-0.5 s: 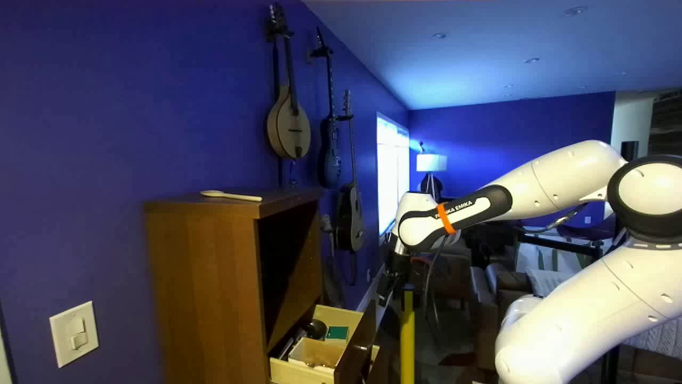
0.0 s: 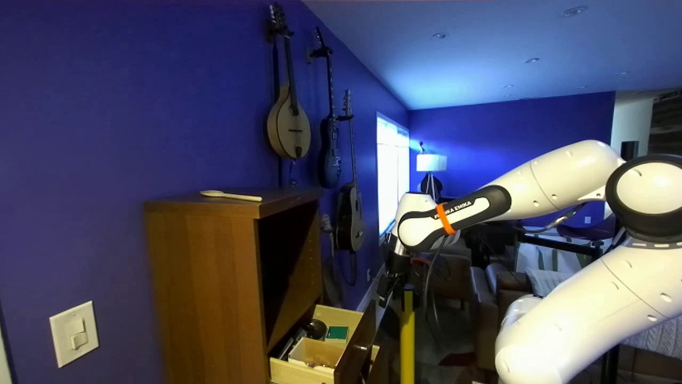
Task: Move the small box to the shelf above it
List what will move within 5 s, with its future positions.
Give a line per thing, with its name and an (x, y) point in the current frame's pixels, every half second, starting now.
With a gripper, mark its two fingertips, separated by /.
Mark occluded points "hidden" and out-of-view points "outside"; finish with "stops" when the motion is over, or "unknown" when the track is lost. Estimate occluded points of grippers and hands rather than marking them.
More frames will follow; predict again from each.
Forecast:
small white box: (317, 362) (317, 362) (317, 362) (317, 362) (317, 362) (317, 362) (317, 360) (320, 353) (322, 347) (318, 329) (311, 305)
gripper: (398, 298)/(383, 306) (397, 296)/(382, 305) (378, 274)/(364, 281) (347, 275)/(336, 283) (344, 291)/(332, 300) (334, 317)/(322, 332) (335, 329)/(324, 345) (333, 347)/(329, 355) (334, 333)/(334, 333) (328, 307)/(328, 307) (317, 283)/(317, 283)

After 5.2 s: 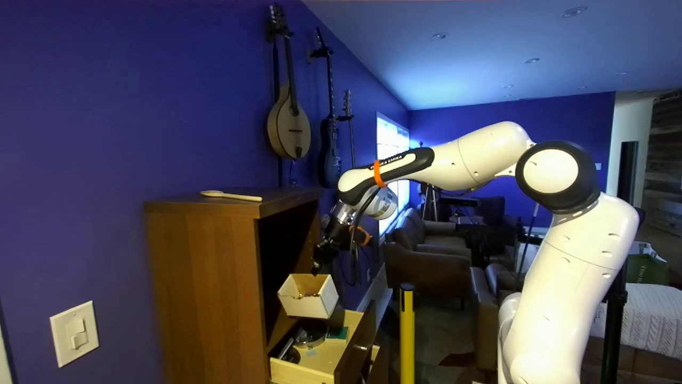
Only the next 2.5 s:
small white box: (308, 295) (292, 295) (275, 295) stops
gripper: (316, 275)/(316, 275) (299, 271)/(299, 271) (281, 276)/(281, 276) (284, 274)/(281, 273) (303, 266)/(293, 264) (342, 267)/(338, 265)

